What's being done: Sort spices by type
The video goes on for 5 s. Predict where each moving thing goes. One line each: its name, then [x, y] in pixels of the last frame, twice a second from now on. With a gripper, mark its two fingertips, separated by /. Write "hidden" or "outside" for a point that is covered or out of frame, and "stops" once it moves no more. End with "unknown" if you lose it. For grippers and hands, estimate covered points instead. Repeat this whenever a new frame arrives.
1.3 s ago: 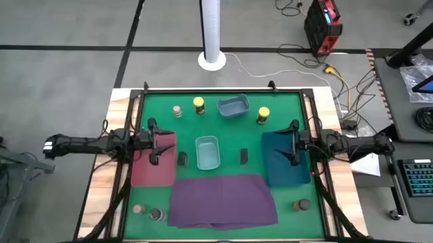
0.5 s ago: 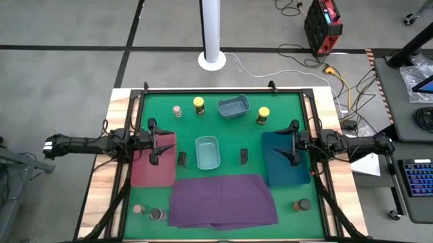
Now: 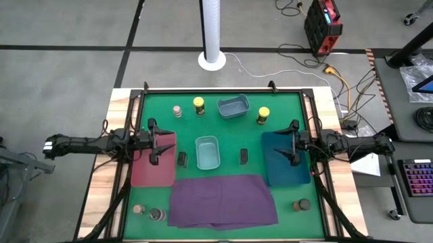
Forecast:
robot's left gripper: [175, 134]/[175, 145] [175, 134]/[175, 145] [175, 134]/[175, 145] [175, 134]/[175, 145] [175, 134]/[175, 145] [166, 123]/[163, 133] [162, 129]/[164, 137] [173, 130]/[176, 137] [180, 119]/[184, 127] [166, 108]/[171, 116] [159, 103]/[164, 112]
robot's right gripper: [272, 150]/[272, 135] [272, 150]/[272, 135] [272, 150]/[272, 135] [275, 144]/[274, 132] [268, 117]/[271, 109] [256, 116]/[267, 109] [261, 106]/[274, 100] [261, 102]/[274, 94] [256, 102]/[270, 96] [256, 111]/[269, 106] [256, 112]/[269, 108]

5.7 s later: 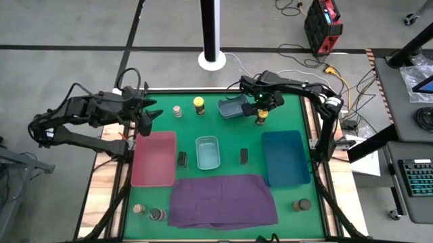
yellow-lidded spice jar: [261, 117] [264, 110] [267, 136] hidden [281, 146] [277, 144] stops
robot's left gripper: [158, 102]/[163, 111] [160, 102]/[166, 111] [164, 102]/[170, 111] [164, 99]/[169, 109] [167, 99]/[172, 107] [171, 99]/[177, 108] [174, 100]/[180, 108] [174, 101]/[180, 108] [179, 130]/[186, 132] [175, 153]/[185, 155] [177, 153]/[187, 156]
robot's right gripper: [257, 115]/[265, 112] [259, 109]/[267, 105] [270, 137]/[274, 128] [280, 148]/[281, 139] [275, 149]/[279, 142] [270, 143]/[276, 136] [273, 144]/[279, 138] [272, 145]/[282, 135] [260, 127]/[270, 117] [248, 112]/[257, 102] [248, 113]/[257, 102]

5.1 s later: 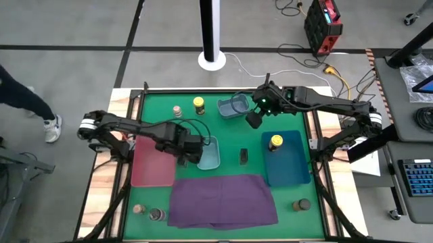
robot's left gripper: [178, 152]/[187, 156] [180, 150]/[189, 153] [178, 152]/[187, 155] [179, 155]/[188, 158] [179, 156]/[187, 159] [181, 158]/[189, 161] [184, 160]/[188, 161] [169, 149]/[173, 150] [144, 149]/[149, 150] [141, 147]/[146, 147] [145, 147]/[150, 147]

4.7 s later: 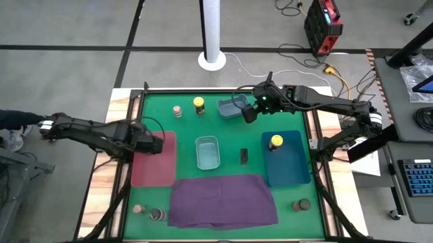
robot's left gripper: [144, 147]/[148, 147] [155, 146]/[160, 146] [155, 146]/[160, 146] [150, 147]/[155, 147] [149, 146]/[157, 146] [145, 144]/[153, 145] [161, 142]/[163, 142] [157, 147]/[157, 148] [156, 146]/[156, 146] [154, 142]/[154, 142] [158, 140]/[158, 140]

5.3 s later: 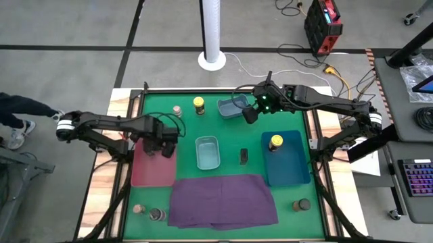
robot's left gripper: [155, 147]/[155, 147] [150, 151]/[150, 151] [157, 146]/[157, 146] [176, 129]/[176, 129] [178, 117]/[178, 117] [176, 106]/[176, 106] [177, 106]/[179, 112] [177, 102]/[179, 111] [176, 104]/[179, 112] [177, 107]/[180, 115] [178, 109]/[180, 114]

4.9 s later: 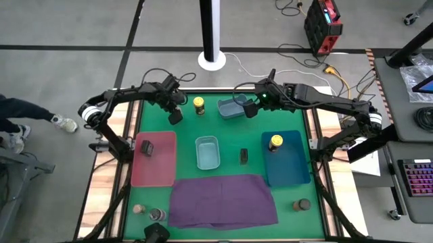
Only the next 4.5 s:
pink-lidded spice shaker: [177, 111] [177, 109] [186, 126] [199, 133] [209, 140] [208, 148] hidden hidden hidden hidden
robot's left gripper: [178, 109]/[180, 115] [177, 108]/[179, 113] [187, 124]/[188, 130] [200, 134]/[202, 140] [206, 141]/[207, 147] stops
robot's right gripper: [246, 104]/[258, 97] [247, 104]/[258, 97] [246, 104]/[258, 98] [251, 109]/[263, 103] [258, 112]/[270, 107] stops

